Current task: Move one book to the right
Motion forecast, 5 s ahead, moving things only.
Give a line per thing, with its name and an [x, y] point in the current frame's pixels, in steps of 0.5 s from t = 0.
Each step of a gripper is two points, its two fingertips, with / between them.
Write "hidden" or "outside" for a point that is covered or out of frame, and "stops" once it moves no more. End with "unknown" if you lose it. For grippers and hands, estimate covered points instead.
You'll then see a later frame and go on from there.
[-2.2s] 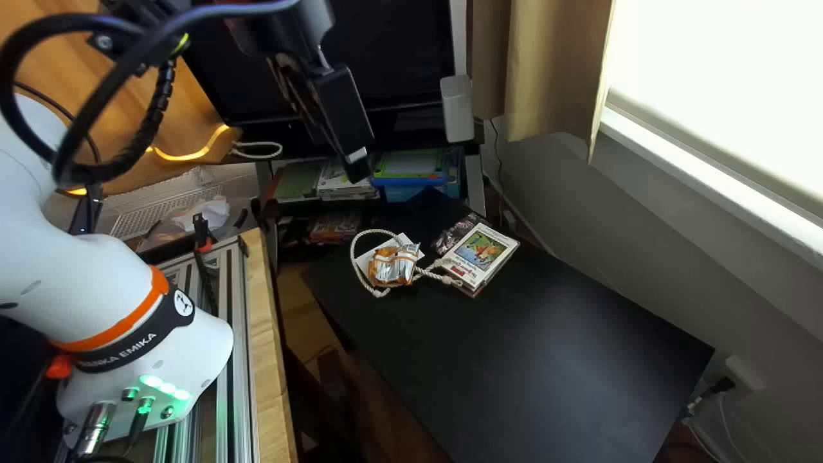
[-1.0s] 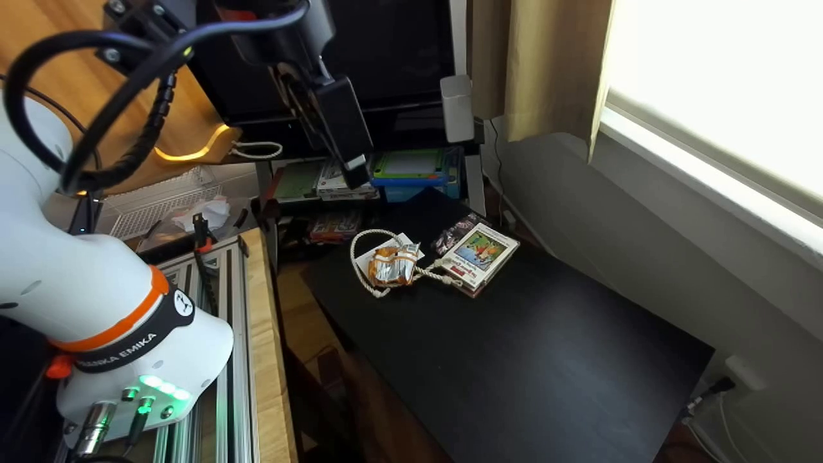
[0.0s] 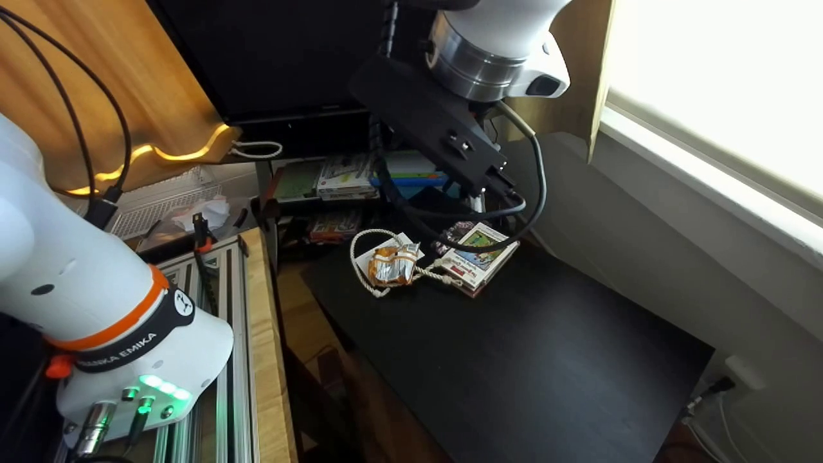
gripper: [445, 188]/[397, 149] [437, 202]/[402, 162] [441, 202]/[407, 161] [446, 208]/[413, 174] [452, 229]/[424, 199] [450, 256]/[427, 227] [453, 258]/[431, 230] [454, 279]/[435, 250] [463, 292]/[446, 263] [475, 295]/[459, 266] [479, 292]/[465, 265]

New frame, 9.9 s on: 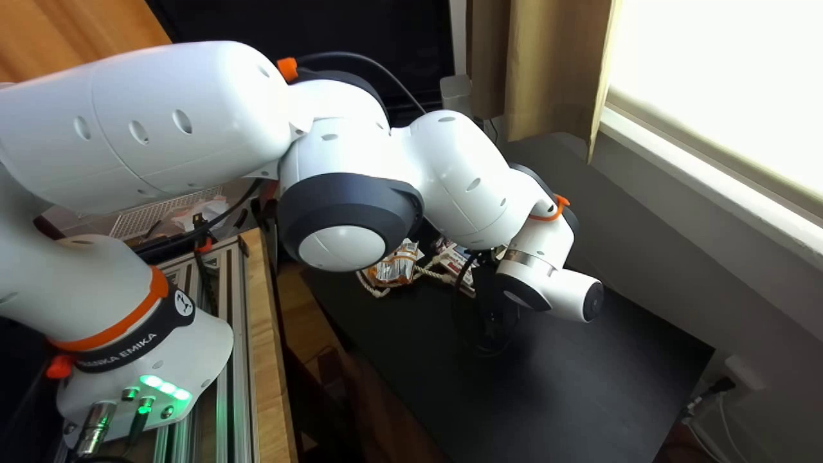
white illustrated book: [476, 248] [475, 247] [473, 246] [473, 246] [475, 248] [478, 255] [489, 268] hidden hidden [538, 316] [541, 318]
gripper: [473, 286]/[466, 255] [478, 287]/[471, 255] [470, 289]/[463, 257] [469, 288]/[463, 260] [464, 284]/[461, 270] [461, 284]/[460, 280] [470, 299]/[469, 295] [483, 320]/[483, 315] [501, 336]/[500, 331] [508, 338]/[508, 333] [515, 345]/[514, 340]

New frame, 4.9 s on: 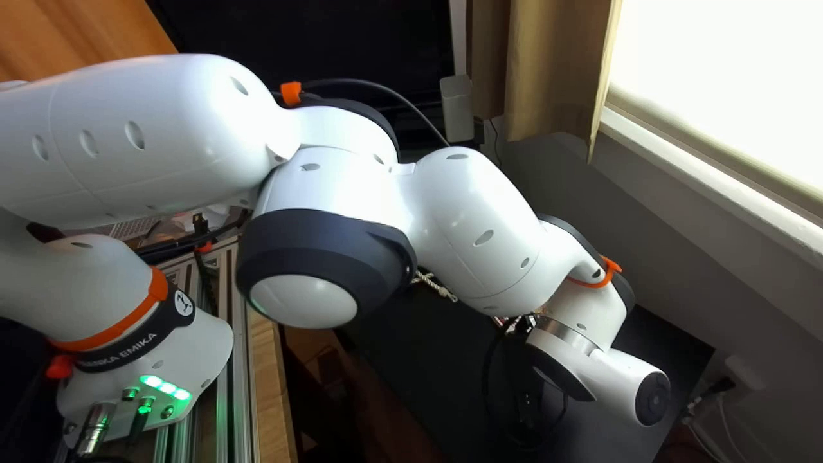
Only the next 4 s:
gripper: [512, 341]/[511, 336] [527, 352]/[525, 347] [536, 350]/[534, 345] [544, 367]/[533, 345] [565, 370]/[544, 330] [554, 341]/[535, 302] [543, 330]/[524, 291] [540, 318]/[520, 281] [540, 306]/[519, 271]

